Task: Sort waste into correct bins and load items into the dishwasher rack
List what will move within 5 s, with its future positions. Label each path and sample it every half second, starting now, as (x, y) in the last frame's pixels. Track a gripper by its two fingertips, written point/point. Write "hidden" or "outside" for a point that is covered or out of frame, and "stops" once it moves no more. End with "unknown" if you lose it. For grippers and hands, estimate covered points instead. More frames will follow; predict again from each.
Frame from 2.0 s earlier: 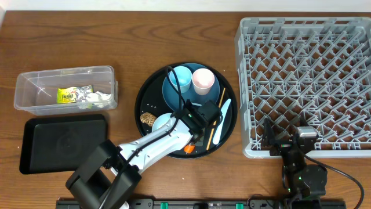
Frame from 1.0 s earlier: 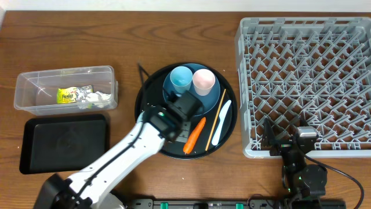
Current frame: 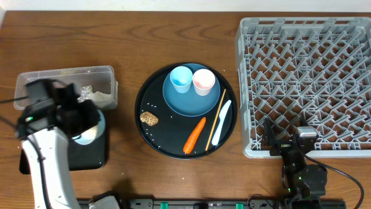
light blue bowl: (86, 126) (74, 124) (63, 122) (57, 133) (57, 127) (57, 130) (58, 127) stops
white rice: (88, 129) (76, 130) (65, 130) (66, 152) stops
robot's left gripper: (98, 113)/(98, 113) (66, 115)/(66, 114) (66, 110)/(67, 110) (57, 126)/(57, 126) (54, 124)/(54, 124) (52, 126)/(52, 126) (53, 124)/(53, 124) (55, 118)/(55, 117) stops

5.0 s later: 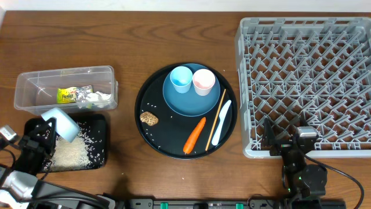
light blue bowl: (60, 125) (57, 124) (82, 101) (127, 104) (150, 118) (160, 128) (166, 129) (172, 131) stops
robot's left gripper: (53, 119)/(53, 119) (50, 117)/(50, 117) (74, 92)/(74, 92) (135, 95)/(135, 95) (168, 117)/(168, 117) (181, 132)/(182, 132) (184, 131)/(186, 132) (176, 125)/(200, 134) (159, 110)/(187, 121) (151, 124)/(178, 130) (176, 130)/(197, 139)

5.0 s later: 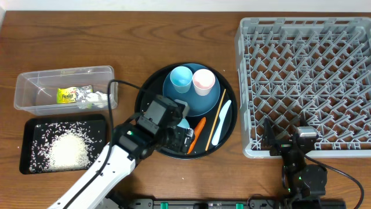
robot's left gripper: (176, 130)/(197, 139) (198, 142)/(211, 150) (197, 143)/(209, 149) (196, 140)/(209, 146) (196, 138)/(209, 145) (197, 135)/(210, 142) (196, 134)/(209, 140) (194, 136)/(208, 142) stops

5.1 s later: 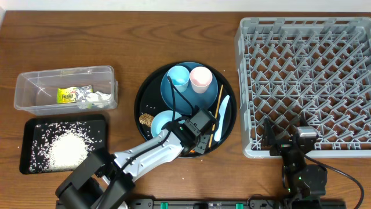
orange carrot: (197, 135) (198, 135) (197, 134) (198, 134) (198, 134) hidden (163, 101) hidden (44, 150) (42, 149) (54, 152)
robot's left gripper: (195, 137)/(206, 142) (196, 137)/(206, 141) (195, 137)/(206, 142) (198, 137)/(204, 140) (199, 135)/(205, 138) (198, 124)/(205, 126) (116, 108)/(123, 105) (51, 141)/(55, 133) (48, 155)/(50, 147) (46, 150)/(47, 143) (48, 154)/(50, 138)

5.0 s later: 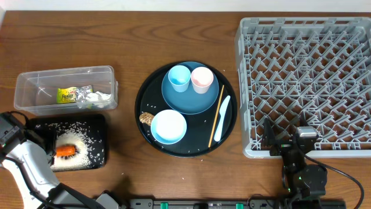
light blue bowl: (169, 127) (169, 127) (169, 127) (169, 127) (169, 127) (175, 129) (183, 131) stops
robot's left gripper: (48, 154)/(50, 138) (58, 138)/(60, 123) (99, 114)/(107, 104) (135, 115)/(147, 111) (144, 122)/(146, 122) (159, 124)/(161, 124) (158, 119)/(166, 118) (148, 114)/(160, 109) (145, 114)/(158, 108) (145, 120)/(157, 113) (145, 122)/(157, 114)

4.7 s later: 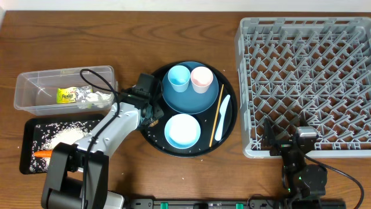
brown mushroom: (150, 120) (150, 121) (150, 121) (151, 121) (151, 121) (150, 121) (150, 120) hidden hidden (83, 133) (90, 129)
robot's left gripper: (145, 120)/(157, 113) (146, 121)/(157, 113) (144, 123)/(158, 113) (144, 123)/(158, 113) (144, 124)/(159, 114) (145, 125)/(160, 114) (147, 123)/(157, 116) (146, 111)/(153, 107) (100, 127)/(106, 119) (76, 142)/(83, 129) (77, 141)/(88, 122)

